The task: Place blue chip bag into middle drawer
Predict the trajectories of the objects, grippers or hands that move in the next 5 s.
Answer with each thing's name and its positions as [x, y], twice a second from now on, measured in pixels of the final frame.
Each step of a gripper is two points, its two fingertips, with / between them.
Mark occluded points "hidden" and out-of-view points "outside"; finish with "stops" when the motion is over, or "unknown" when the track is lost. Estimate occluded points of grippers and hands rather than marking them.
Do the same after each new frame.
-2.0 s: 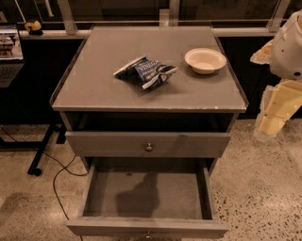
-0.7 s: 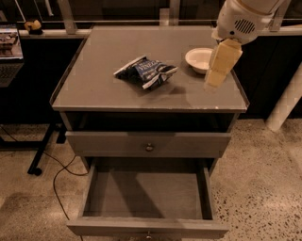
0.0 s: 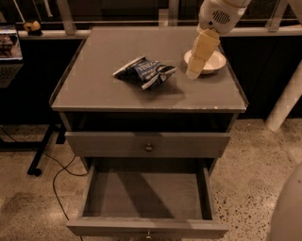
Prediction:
robot gripper with yellow fingers: [191, 77]/[194, 65] [189, 78]/[192, 66] [182, 75]/[184, 65] [172, 70]/[176, 60] [165, 67]/[169, 57] [163, 70]/[168, 60] [165, 75]/[169, 64] [167, 82]/[171, 70] [162, 83]/[166, 71] [155, 85]/[160, 72] [150, 86]/[155, 73]

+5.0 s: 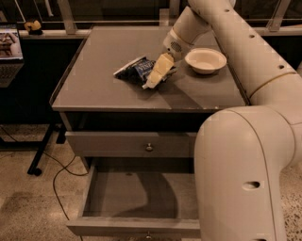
blue chip bag: [145, 73] [144, 72] [143, 72] [143, 72] [143, 72] [141, 75] [146, 75] [151, 83] [153, 90] [154, 96] [160, 106]
robot gripper with yellow fingers: [150, 86]/[155, 73] [151, 84]/[155, 74] [154, 79]/[156, 75] [154, 78]/[156, 75] [155, 78]/[156, 75] [157, 76]/[158, 74] [164, 76]/[163, 73] [171, 84]/[170, 80] [174, 91]/[173, 88] [175, 99]/[174, 95] [180, 111]/[180, 106]

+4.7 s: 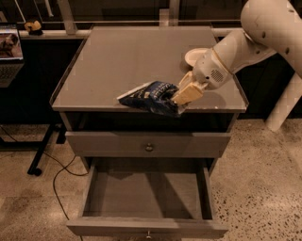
blue chip bag: [154, 98] [164, 109] [170, 120] [175, 129] [180, 139] [180, 150] [180, 161] [182, 172] [183, 177] [183, 180] [176, 181]
robot gripper with yellow fingers: [174, 102]/[173, 97] [183, 115]/[183, 111] [188, 127]/[188, 123] [192, 138]/[192, 133] [195, 149]/[196, 144] [194, 159]/[195, 155] [193, 170]/[193, 166] [193, 179]/[194, 175] [193, 183]/[194, 179] [192, 186]/[194, 183] [186, 187]/[187, 184]

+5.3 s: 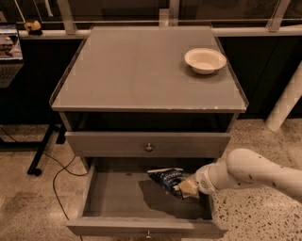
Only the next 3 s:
blue chip bag: [170, 182] [165, 182] [167, 186] [166, 189] [168, 190] [168, 193] [169, 200]
robot gripper with yellow fingers: [180, 187]/[181, 184] [175, 187]/[176, 184] [175, 190]/[176, 187] [174, 192]/[175, 188] [175, 193]/[176, 189] [173, 195]/[174, 190] [166, 202]/[170, 193]

